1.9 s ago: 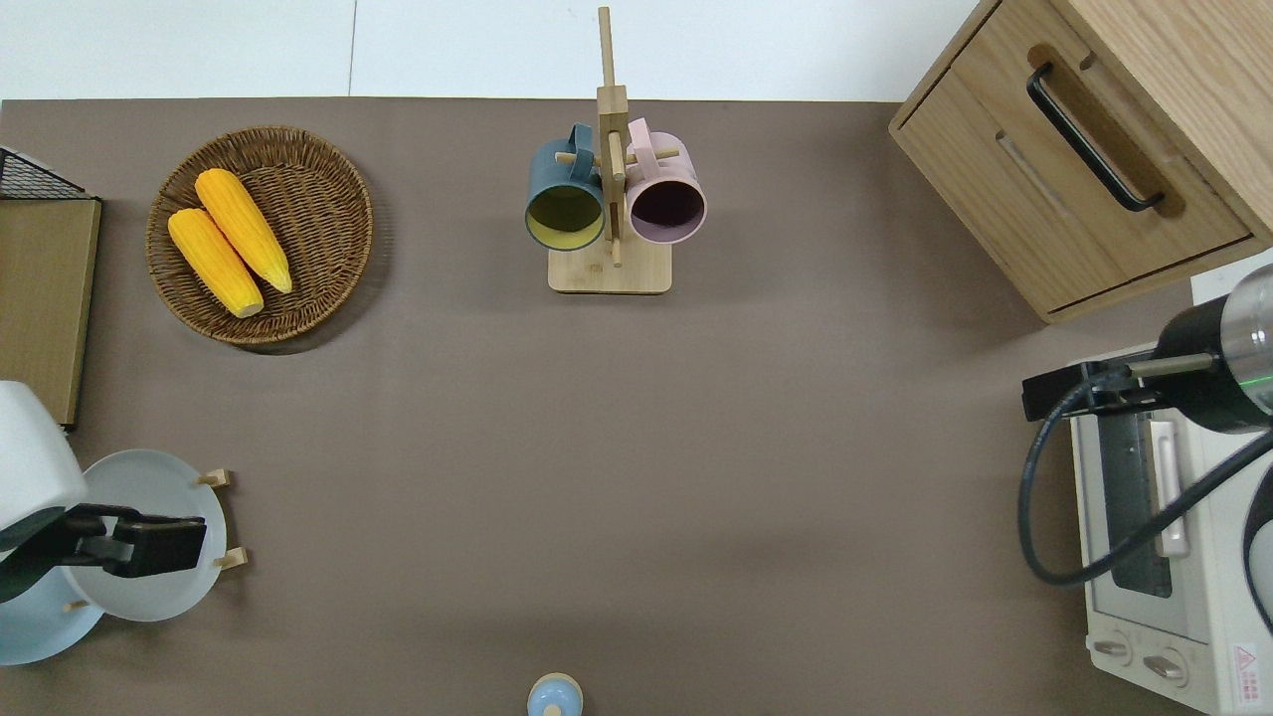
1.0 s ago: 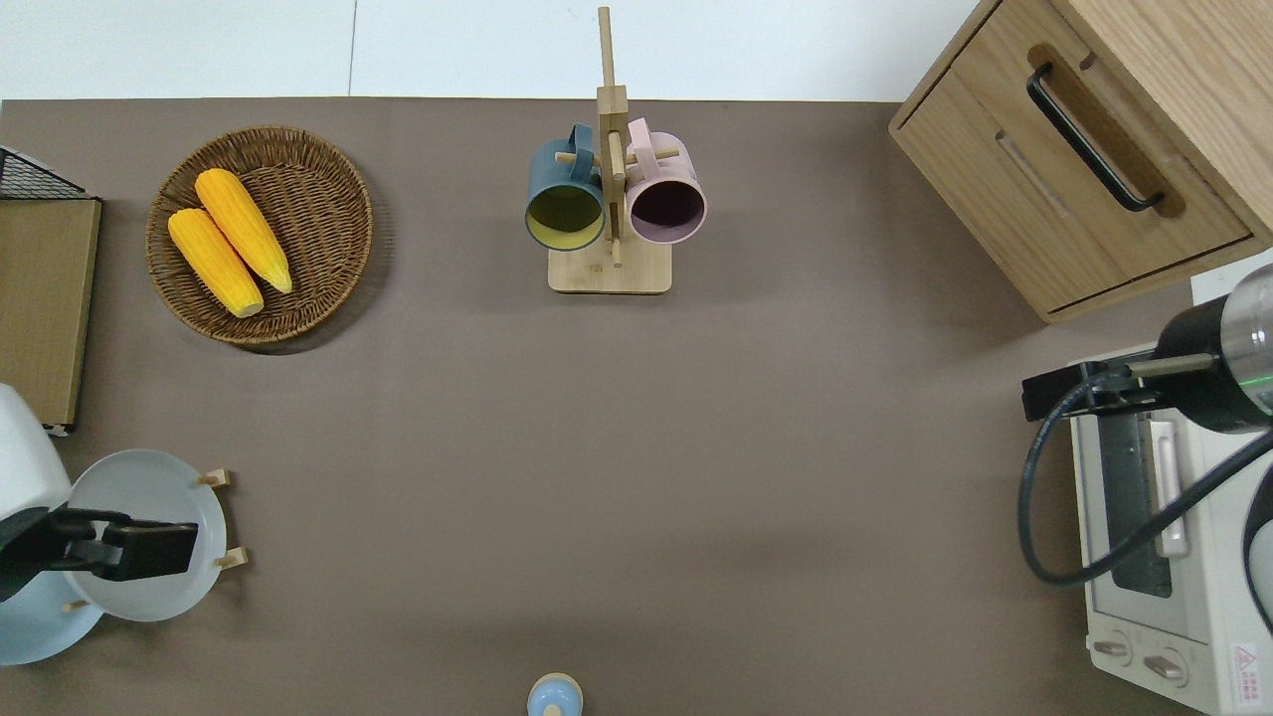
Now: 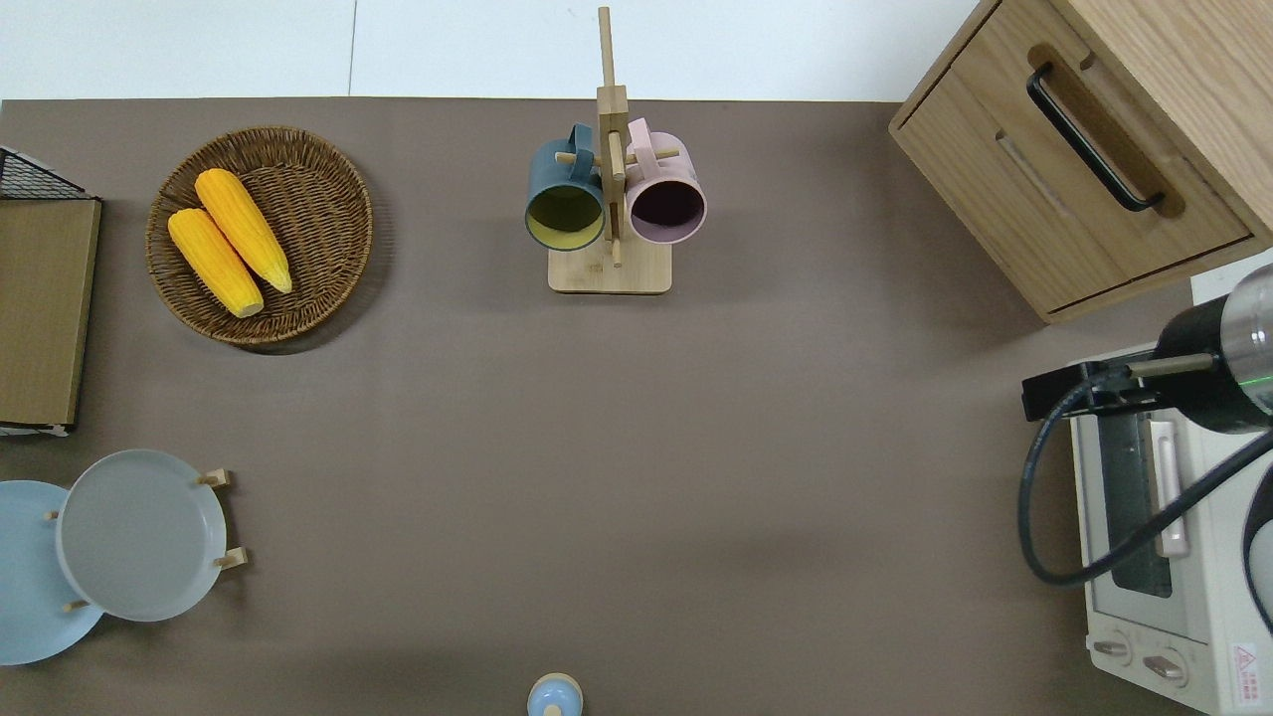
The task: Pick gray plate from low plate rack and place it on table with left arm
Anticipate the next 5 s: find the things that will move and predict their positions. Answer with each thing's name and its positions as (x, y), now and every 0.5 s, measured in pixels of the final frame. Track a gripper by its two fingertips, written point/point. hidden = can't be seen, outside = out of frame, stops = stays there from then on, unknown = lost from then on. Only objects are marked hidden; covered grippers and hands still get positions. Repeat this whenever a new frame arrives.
gray plate: (143, 535) (143, 535) (143, 535) (143, 535) (143, 535) (143, 535) (143, 535) (142, 535) (127, 541) (96, 556) (118, 567)
robot's left gripper: outside (30, 541)/outside (84, 534)/outside (116, 536)/(21, 547) (137, 536)/(47, 546) (125, 543)/(42, 552) (100, 542)/(84, 543) (100, 541)/(88, 542) (89, 546)/(77, 547) (51, 558)/(38, 559) (68, 570)/(56, 572)

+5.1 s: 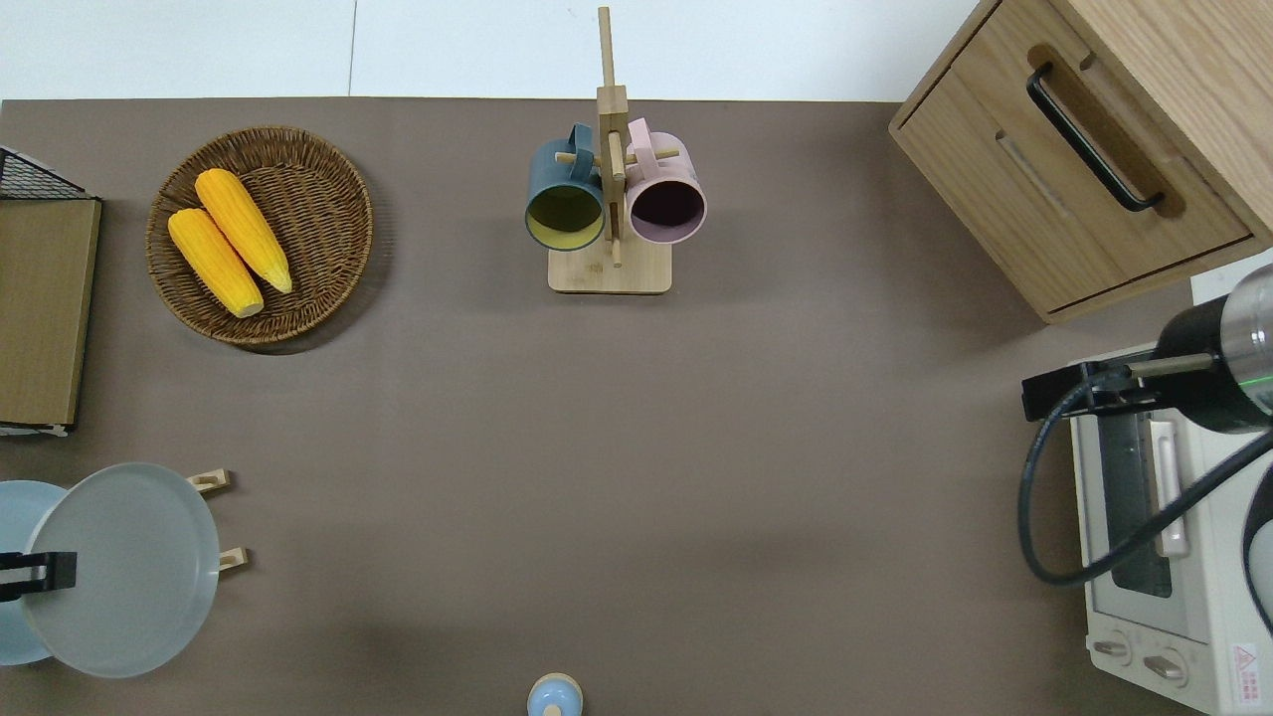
gray plate: (121, 569) (188, 589) (246, 599) (281, 599) (308, 592) (331, 585) (346, 581) (355, 576) (368, 574) (374, 572) (378, 571)
robot's left gripper: (74, 573)/(62, 574) (144, 592)/(134, 593) (199, 597)/(190, 598) (241, 593)/(234, 594) (271, 583)/(265, 582) (291, 574)/(286, 573) (310, 569)/(305, 568) (311, 567)/(306, 566) (320, 566)/(288, 557) (299, 537)/(257, 525) (225, 498)/(167, 490)

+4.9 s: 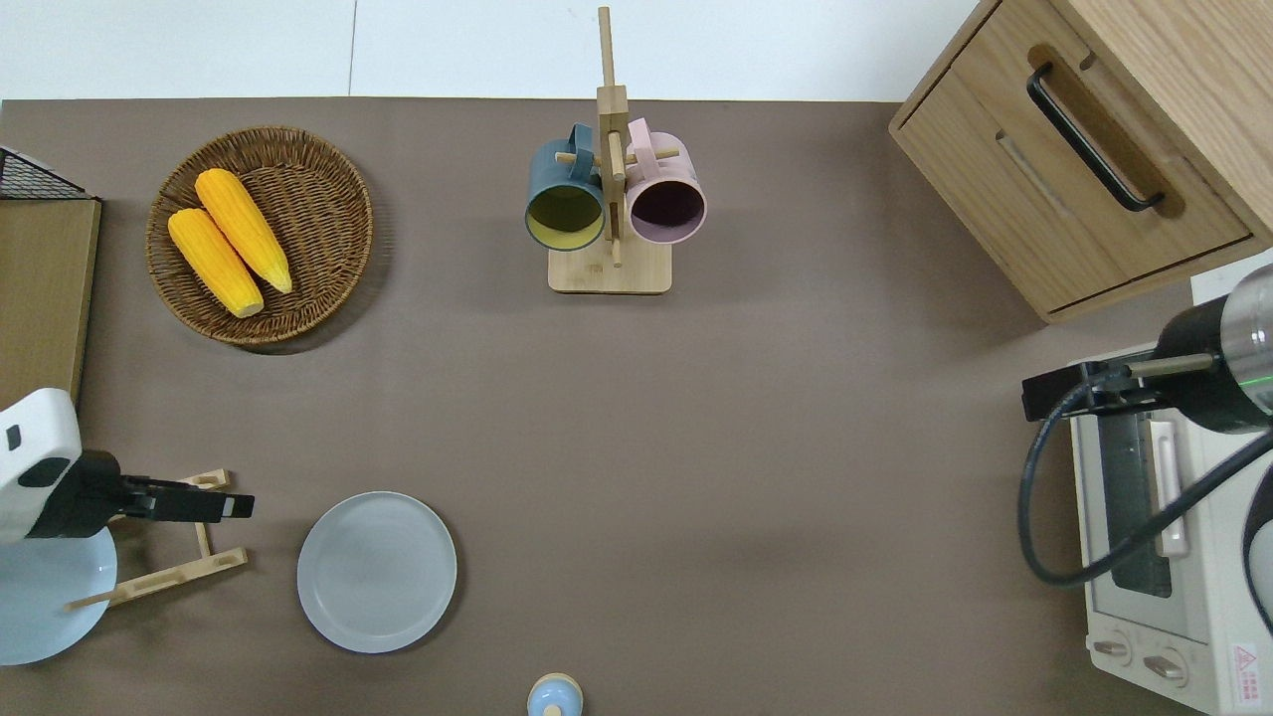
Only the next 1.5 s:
robot's left gripper: (250, 507)/(197, 498) (143, 478)/(67, 471) (78, 483)/outside (88, 501)/outside

